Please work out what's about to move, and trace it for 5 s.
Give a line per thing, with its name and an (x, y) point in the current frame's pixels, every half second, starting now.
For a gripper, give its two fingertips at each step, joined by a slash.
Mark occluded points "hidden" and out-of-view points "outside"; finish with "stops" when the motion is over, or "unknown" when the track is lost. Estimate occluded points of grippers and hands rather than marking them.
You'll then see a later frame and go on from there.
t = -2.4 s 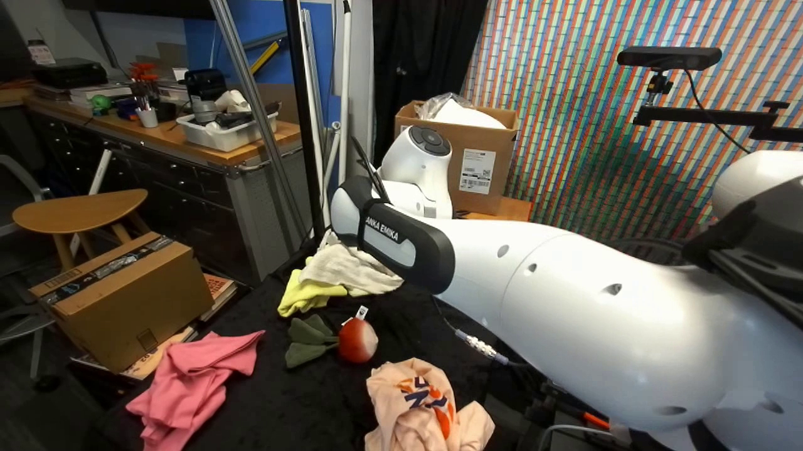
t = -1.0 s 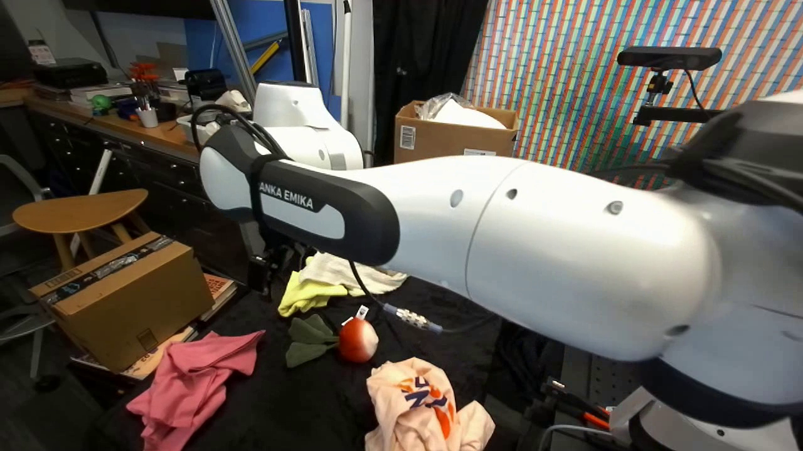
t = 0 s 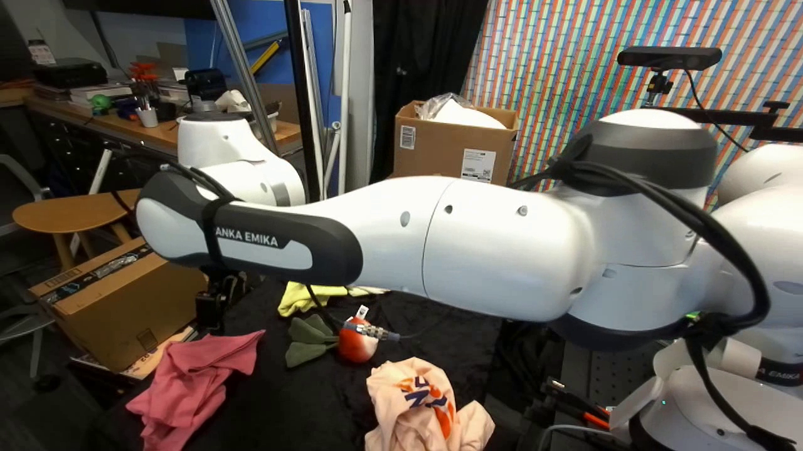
pink cloth: (191, 386) (191, 386) (191, 386) (191, 386) (191, 388) (191, 388) (189, 385) (186, 367) (200, 320) (236, 282) (304, 239)
gripper: (240, 295)/(221, 330) (237, 315)/(218, 353) (221, 328)/(201, 367) (204, 338)/(184, 378) (204, 337)/(188, 380) (212, 343)/(204, 368) (212, 347)/(211, 351) (205, 320)/(204, 323) (215, 272)/(213, 274) (254, 246)/(252, 248) (320, 209)/(317, 210)

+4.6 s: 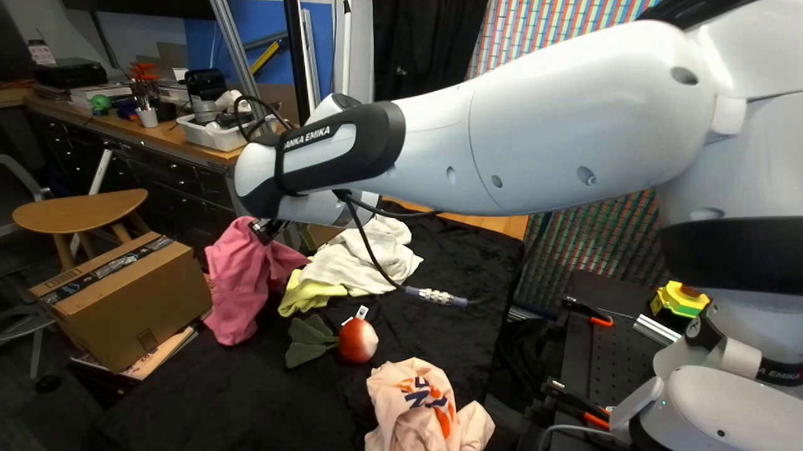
pink cloth: (245, 276) (316, 233) (355, 234) (352, 258) stops
gripper: (265, 240)/(263, 241) (334, 202)/(332, 202) (380, 196)/(378, 197) (376, 215)/(373, 216) (365, 209)/(362, 210) (367, 210)/(348, 217) (368, 206)/(337, 220) (377, 220)/(346, 238) (375, 245)/(347, 269) (369, 276)/(346, 304) (371, 294)/(349, 319)

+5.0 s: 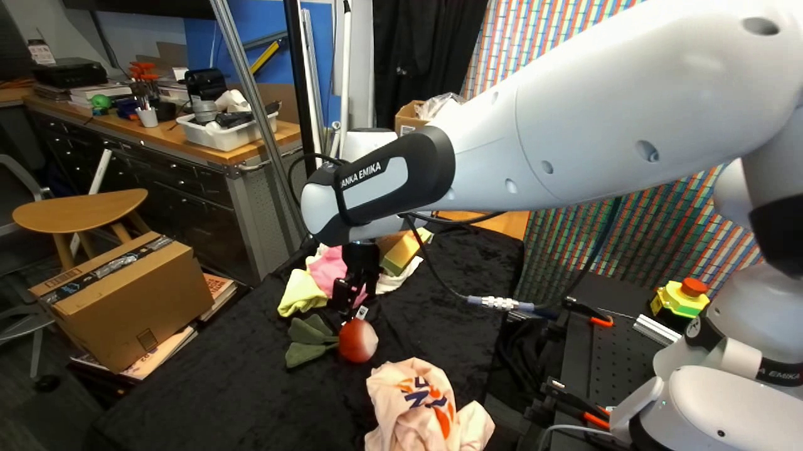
plush radish with green leaves: (335, 341) (335, 341) (335, 342) (333, 341) (331, 336) (331, 322) (341, 302) (349, 293) (351, 289) stops
gripper: (371, 294)/(349, 319) (368, 314)/(347, 339) (369, 330)/(350, 358) (369, 332)/(354, 355) (362, 335)/(357, 343) (358, 315)/(354, 319) (367, 292)/(363, 296) (377, 282)/(373, 285) (379, 278)/(374, 280) (376, 280)/(371, 283) (383, 276)/(365, 286)

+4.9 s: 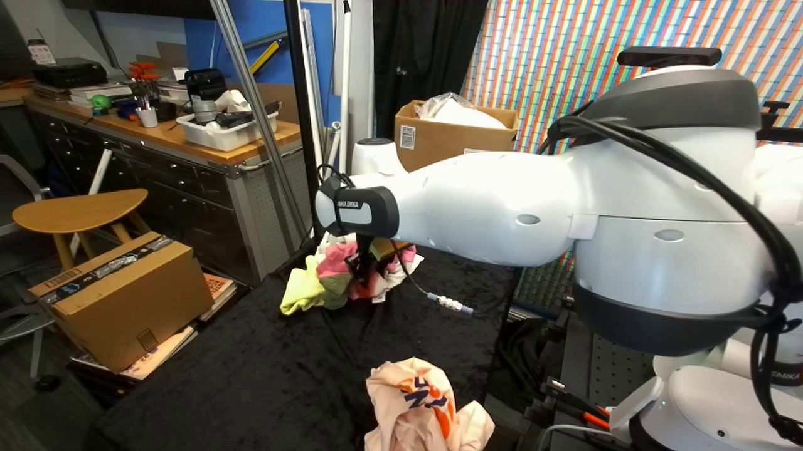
plush radish with green leaves: (353, 287) (355, 289) (355, 292) (359, 303) stops
gripper: (381, 277)/(367, 285) (387, 271)/(360, 286) (383, 266)/(355, 282) (381, 259)/(353, 276) (381, 265)/(357, 286) (385, 291)/(371, 313) (399, 328)/(395, 351) (412, 346)/(417, 372) (411, 365)/(421, 393) (413, 387)/(425, 419) (416, 394)/(428, 428)

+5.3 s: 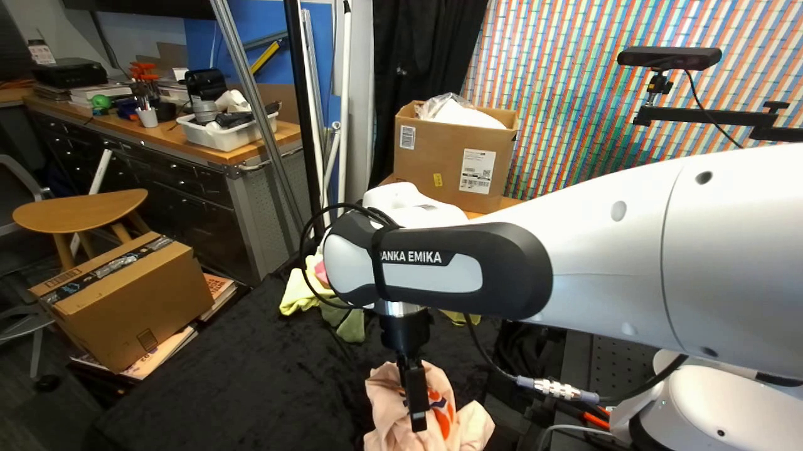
peach printed shirt: (423, 413) (422, 413) (421, 413) (414, 405) (400, 372) (392, 315) (384, 258) (381, 234) (380, 235) (374, 246) (371, 249)
gripper: (413, 392)/(423, 426) (408, 390)/(416, 426) (410, 402)/(414, 420) (397, 388)/(397, 391) (386, 328)/(385, 330) (389, 265)/(388, 266) (397, 206)/(395, 205) (400, 176)/(398, 175) (386, 175)/(383, 174) (368, 195)/(365, 194) (371, 213)/(350, 215)

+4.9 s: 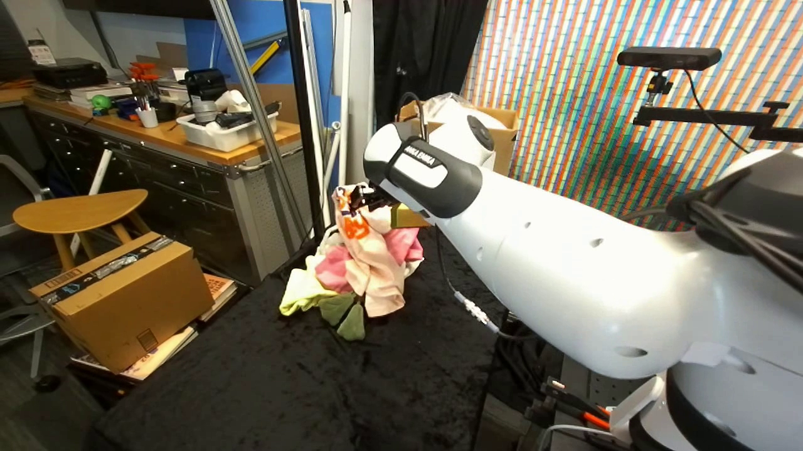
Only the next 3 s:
gripper: (370, 209)/(353, 210) (374, 224)/(344, 230) (399, 244)/(379, 257) (461, 222)/(455, 237) (509, 192)/(513, 206) (534, 182)/(551, 192) (519, 172)/(528, 175)

